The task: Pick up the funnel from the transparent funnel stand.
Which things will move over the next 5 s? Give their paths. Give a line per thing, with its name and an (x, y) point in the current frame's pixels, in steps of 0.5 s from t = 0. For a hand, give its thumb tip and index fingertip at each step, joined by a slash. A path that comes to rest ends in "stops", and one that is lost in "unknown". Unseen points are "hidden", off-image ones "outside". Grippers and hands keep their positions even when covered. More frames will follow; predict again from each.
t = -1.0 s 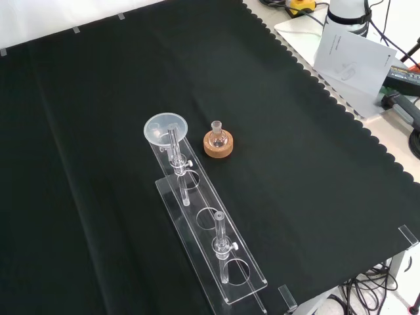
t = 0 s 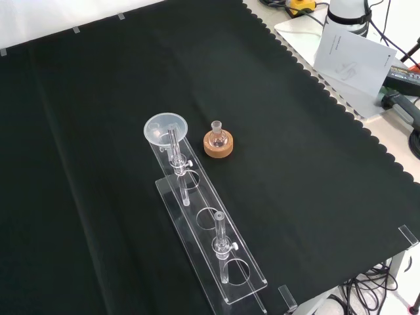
five-fingered robot hand: outside outside outside (194, 30)/(139, 17) (203, 65)/(139, 55) (216, 87)/(145, 85) (222, 108)/(150, 112) (219, 120)/(150, 125) (213, 126)/(143, 133) (209, 129)/(139, 138) (207, 132)/(138, 141)

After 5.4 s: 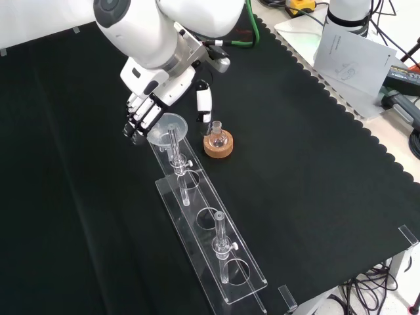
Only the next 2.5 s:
translucent plastic funnel: (166, 132) (166, 132) (166, 132) (167, 127) (169, 117) (171, 107)
five-fingered robot hand: (205, 135)/(137, 143) (203, 137)/(137, 145) (200, 139)/(136, 145) (197, 136)/(137, 139) (197, 127)/(137, 125) (197, 118)/(137, 112)

